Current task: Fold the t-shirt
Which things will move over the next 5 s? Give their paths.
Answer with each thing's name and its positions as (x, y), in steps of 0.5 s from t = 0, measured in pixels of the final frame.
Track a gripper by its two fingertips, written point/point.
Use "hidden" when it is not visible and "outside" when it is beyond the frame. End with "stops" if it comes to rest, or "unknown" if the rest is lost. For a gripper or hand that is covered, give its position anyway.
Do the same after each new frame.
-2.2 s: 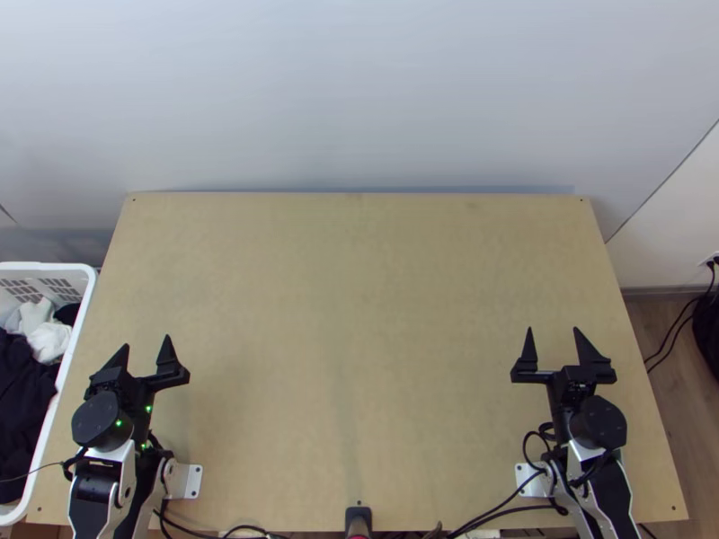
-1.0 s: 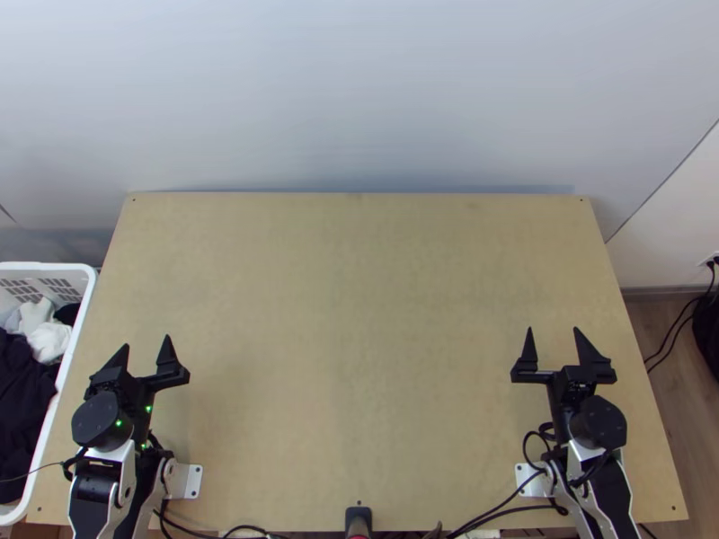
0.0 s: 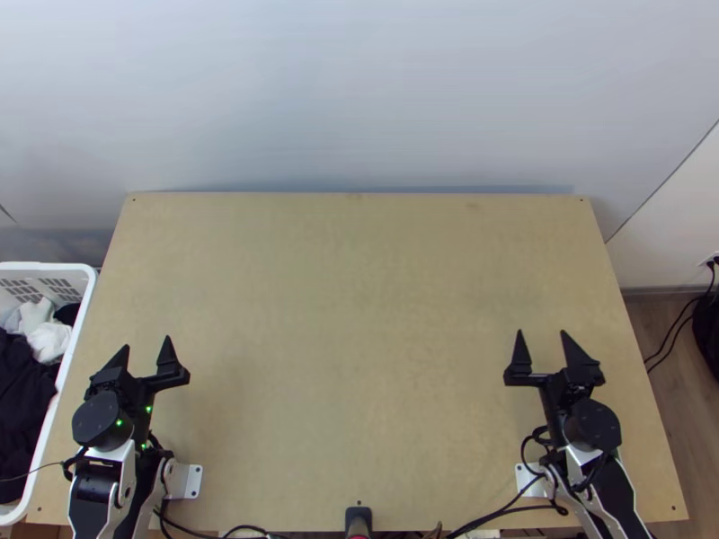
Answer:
dark navy t-shirt: (18, 407) (18, 407) (18, 407) (18, 407) (18, 407) (18, 407) (18, 405) (33, 369) (66, 333) (162, 324) (257, 315)
robot's left gripper: (129, 345)/(172, 336) (111, 342)/(158, 334) (36, 332)/(89, 309) outside/(23, 329) outside/(4, 375) outside/(14, 395) outside outside (114, 224)/(115, 224) (287, 232)/(287, 232) (438, 236)/(438, 236)
robot's right gripper: (519, 329)/(565, 330) (559, 308)/(618, 312) (571, 283)/(629, 292) (574, 286)/(633, 295) (573, 291)/(632, 300) (572, 293)/(630, 302) (577, 293)/(635, 303) (584, 288)/(643, 299) (597, 284)/(658, 297) (620, 278)/(684, 295) (646, 281)/(710, 306)

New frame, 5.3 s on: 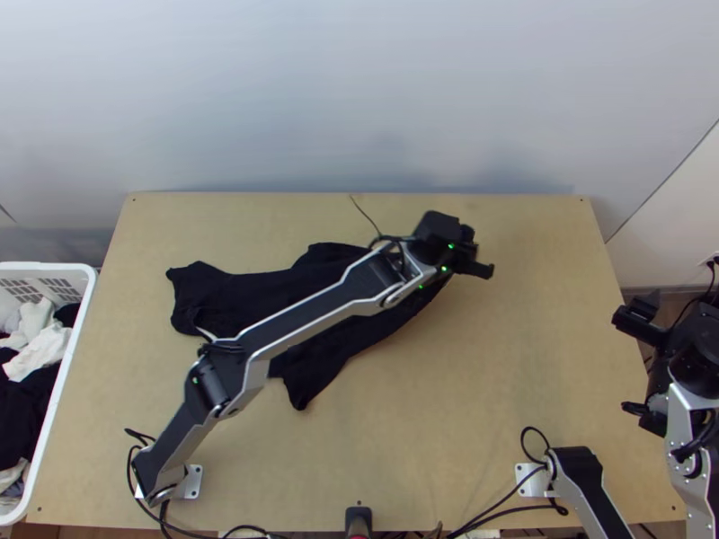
dark navy t-shirt: (315, 310) (315, 310) (315, 310) (315, 310) (315, 310) (315, 310) (315, 310) (315, 310) (315, 310) (315, 308) (308, 292)
robot's left gripper: (468, 241)/(480, 245) (409, 223)/(450, 230) (266, 238)/(307, 236) (190, 288)/(228, 277) (165, 315)/(202, 301) (166, 326)/(202, 312) (177, 324)/(196, 316) (189, 316)/(189, 316) (189, 313)/(189, 313) (189, 309)/(189, 309) (173, 276)/(173, 276)
robot's right gripper: (655, 286)/(717, 314) (651, 290)/(713, 317) (582, 281)/(643, 291) (491, 274)/(544, 269) (428, 286)/(473, 274) (358, 319)/(400, 299) (328, 326)/(368, 307) (311, 340)/(347, 321) (311, 344)/(344, 327) (329, 327)/(330, 326) (341, 268)/(341, 268)

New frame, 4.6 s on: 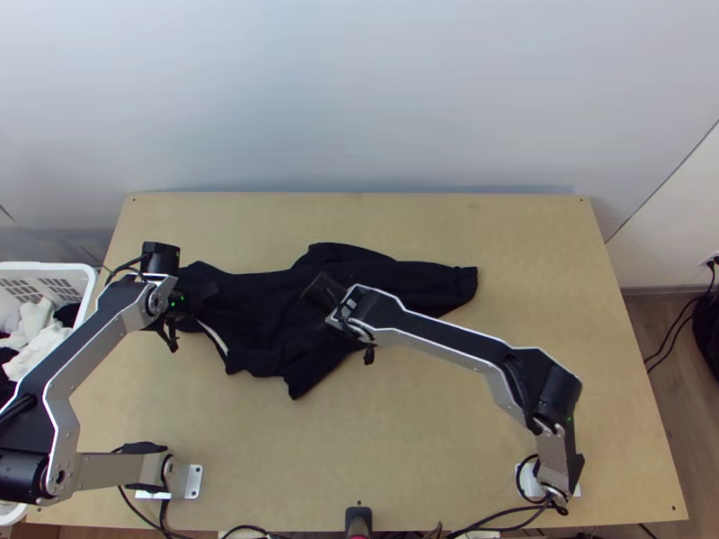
dark navy t-shirt: (315, 308) (307, 289) (249, 240) (178, 233) (194, 248) (265, 268) (311, 279) (321, 282) stops
robot's left gripper: (188, 307)/(188, 307) (163, 262)/(163, 262) (48, 169)/(48, 169) outside outside (204, 77)/(204, 77) (309, 113)/(309, 113) (318, 152)/(345, 150) (308, 210)/(338, 214) (342, 307)/(369, 321) (378, 361)/(400, 382)
robot's right gripper: (329, 321)/(330, 321) (345, 253)/(345, 253) (352, 186)/(352, 186) (306, 180)/(307, 179) (326, 183)/(327, 183) (385, 212)/(386, 212) (452, 240)/(453, 240) (466, 255)/(467, 255) (467, 254)/(467, 254) (465, 252)/(466, 252) (459, 250)/(460, 250)

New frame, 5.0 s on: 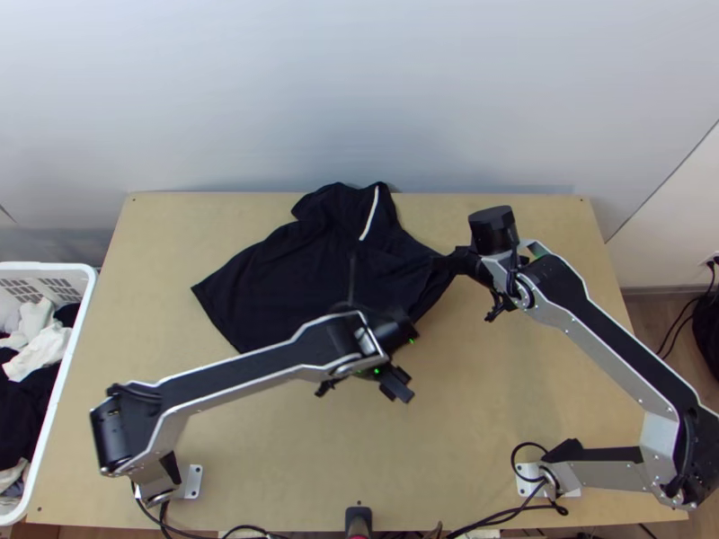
dark navy t-shirt: (321, 282) (321, 282) (321, 283) (321, 283) (322, 283) (326, 279) (344, 268) (364, 254) (369, 243) (374, 232) (384, 254)
robot's left gripper: (378, 361)/(400, 382) (382, 369)/(403, 389) (358, 340)/(381, 356) (357, 341)/(379, 357) (358, 351)/(374, 364) (358, 345)/(358, 345) (325, 295)/(325, 295) (263, 219)/(263, 219) (163, 100)/(163, 100) (86, 88)/(86, 88) (175, 177)/(175, 177)
robot's right gripper: (459, 250)/(460, 250) (464, 252)/(464, 252) (467, 256)/(467, 256) (467, 257)/(467, 257) (468, 256)/(469, 256) (474, 254)/(475, 254) (497, 228)/(498, 229) (556, 154)/(556, 154) (643, 88)/(644, 88) (712, 67)/(713, 67) (674, 117)/(674, 117)

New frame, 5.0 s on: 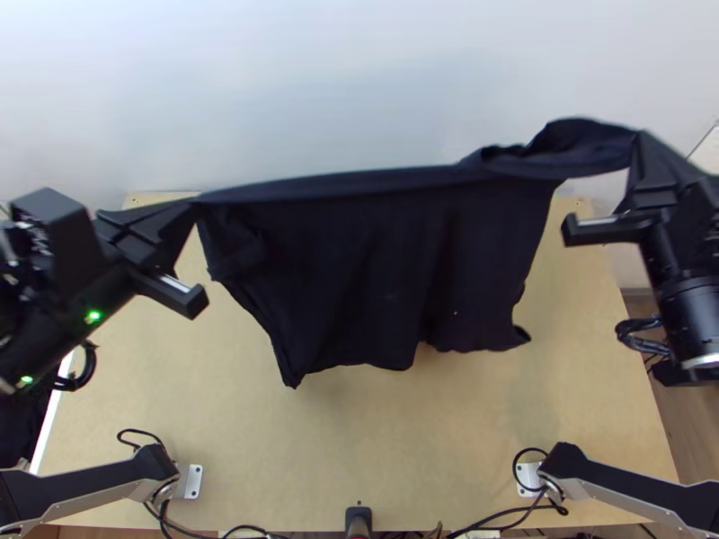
dark navy t-shirt: (384, 254) (374, 267) (368, 276) (374, 288) (377, 295) (379, 302) (379, 302) (379, 302) (385, 291) (390, 265) (384, 184)
robot's left gripper: (175, 177)/(175, 177) (217, 184)/(217, 184) (248, 199)/(248, 199) (283, 215)/(283, 215) (294, 232)/(311, 227) (336, 263)/(357, 264) (348, 283)/(369, 289) (349, 284)/(368, 290) (356, 258)/(356, 258) (299, 148)/(299, 148) (185, 52)/(185, 52)
robot's right gripper: (674, 117)/(674, 117) (563, 166)/(564, 166) (509, 180)/(510, 180) (496, 191)/(496, 191) (490, 202)/(491, 202) (485, 207)/(485, 207) (489, 208)/(489, 208) (489, 207)/(489, 207) (493, 202)/(493, 202) (525, 140)/(525, 140) (590, 58)/(590, 58)

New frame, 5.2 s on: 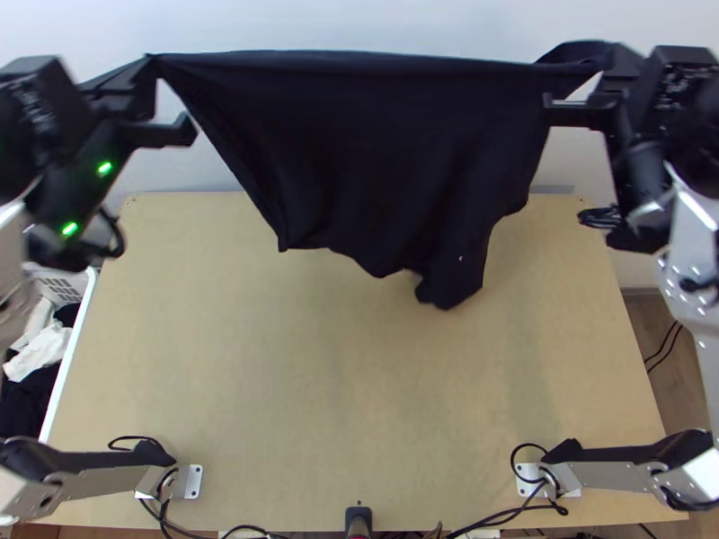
dark navy t-shirt: (382, 152) (366, 179) (350, 207) (335, 235) (315, 220) (295, 205) (283, 201) (302, 241) (321, 280) (341, 313) (355, 316)
robot's left gripper: (147, 52)/(147, 52) (58, 111)/(58, 111) (39, 154)/(39, 154) (20, 168)/(20, 168) outside outside (29, 144)/(29, 144) (7, 126)/(7, 126) outside (43, 230)/(43, 230) (189, 192)/(189, 192)
robot's right gripper: (630, 33)/(630, 33) outside (710, 77)/(710, 76) (631, 107)/(632, 107) (566, 62)/(566, 62) (556, 15)/(556, 15) (507, 66)/(507, 66) (600, 46)/(600, 46) (640, 130)/(640, 130) (615, 186)/(615, 186) (491, 168)/(491, 168)

